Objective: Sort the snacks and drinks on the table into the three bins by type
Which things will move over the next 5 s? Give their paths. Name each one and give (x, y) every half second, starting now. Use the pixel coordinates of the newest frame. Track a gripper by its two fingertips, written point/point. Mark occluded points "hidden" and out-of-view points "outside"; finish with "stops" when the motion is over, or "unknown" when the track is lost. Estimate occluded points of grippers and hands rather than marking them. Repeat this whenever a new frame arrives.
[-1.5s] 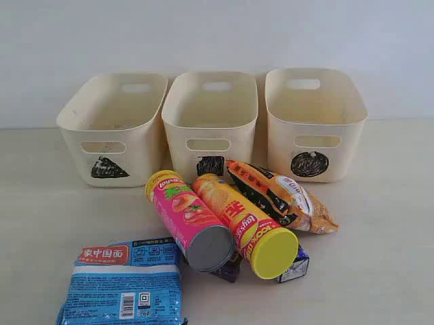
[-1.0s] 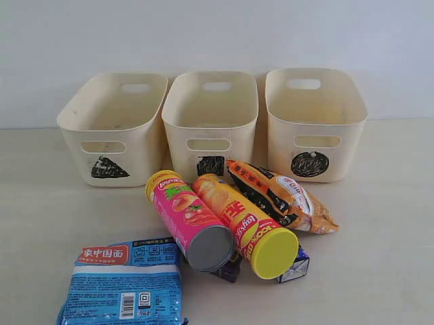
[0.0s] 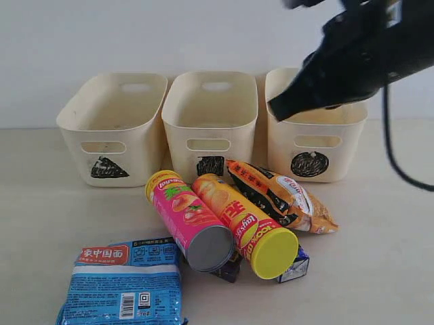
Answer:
pink chip can: (189, 221) (189, 221) (189, 221) (183, 217) (177, 213) (172, 209) (140, 151) (108, 92) (94, 64) (103, 91) (111, 117)
robot's right gripper: (301, 95)/(301, 95) (195, 159)/(195, 159) (150, 204)/(186, 170) (151, 230)/(188, 196) (161, 245)/(190, 219) (154, 230)/(186, 205) (124, 154)/(160, 131) (57, 61)/(97, 46) (87, 85)/(120, 71) (82, 92)/(127, 72) (97, 78)/(118, 69)

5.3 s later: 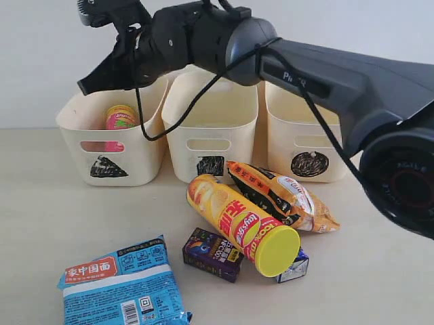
yellow chip can: (243, 224) (243, 224) (243, 224) (243, 224) (243, 224) (239, 226) (237, 227) (233, 210) (213, 184) (117, 63) (107, 54)
robot's right gripper: (116, 78)/(116, 78) (154, 135)/(154, 135) (168, 156)/(168, 156) (221, 199)/(221, 199) (211, 212)/(240, 190) (210, 232)/(243, 206) (215, 245)/(246, 218) (218, 246)/(245, 223) (194, 202)/(222, 180) (96, 77)/(136, 68) (87, 55)/(126, 46)

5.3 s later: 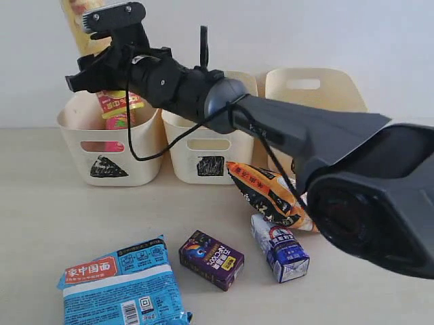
yellow chip can: (102, 49) (103, 68) (122, 113) (130, 120) (136, 121) (136, 121) (136, 121) (136, 121) (136, 121) hidden (136, 121)
blue noodle packet: (122, 291) (122, 291) (122, 291) (122, 291) (122, 291) (122, 291) (122, 291) (123, 287) (123, 274) (122, 236) (182, 130)
robot's right gripper: (82, 65)/(118, 54) (84, 77)/(118, 65) (78, 94)/(106, 81) (100, 146)/(100, 146) (140, 169)/(140, 169) outside outside/(97, 299) outside/(100, 287) (113, 314)/(111, 299) (105, 255)/(105, 253) (140, 123)/(141, 120)

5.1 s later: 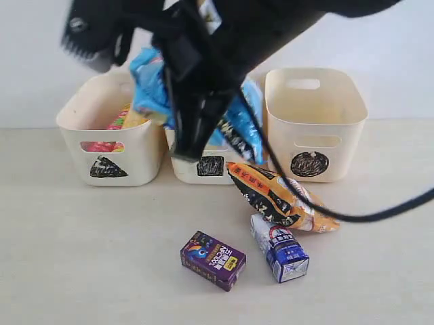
blue noodle packet: (197, 105) (252, 81) (308, 58) (307, 106) (299, 126) stops
orange noodle packet: (281, 198) (281, 198) (281, 198) (281, 198) (281, 198) (281, 198) (281, 198) (283, 199) (289, 167) (297, 128) (305, 88)
robot's right gripper: (174, 94)/(174, 92) (282, 12)/(284, 11) (319, 22)/(320, 22) (304, 56)/(339, 53) (315, 68)/(326, 65) (318, 92)/(318, 92) (250, 180)/(269, 158) (247, 209)/(291, 176) (256, 200)/(274, 188) (269, 186)/(288, 173) (287, 100)/(310, 85)

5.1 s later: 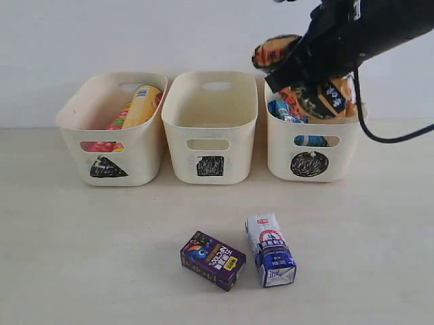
orange noodle packet: (307, 80) (301, 51) (302, 110) (311, 121) stops
robot's right gripper: (286, 80)/(309, 64) (288, 46)/(309, 39) (280, 81)/(319, 72) (323, 70)/(335, 67) (404, 98)/(404, 97) outside outside outside outside outside outside

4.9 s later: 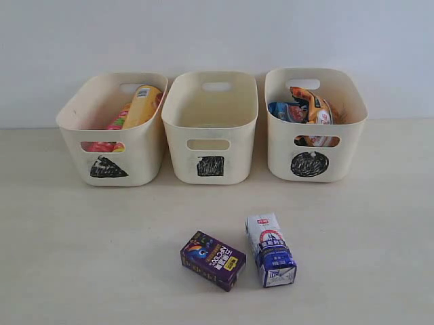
robot's left gripper: outside outside outside outside outside outside outside outside (115, 182)/(116, 185) (182, 196)/(180, 238) (205, 219)/(190, 272)

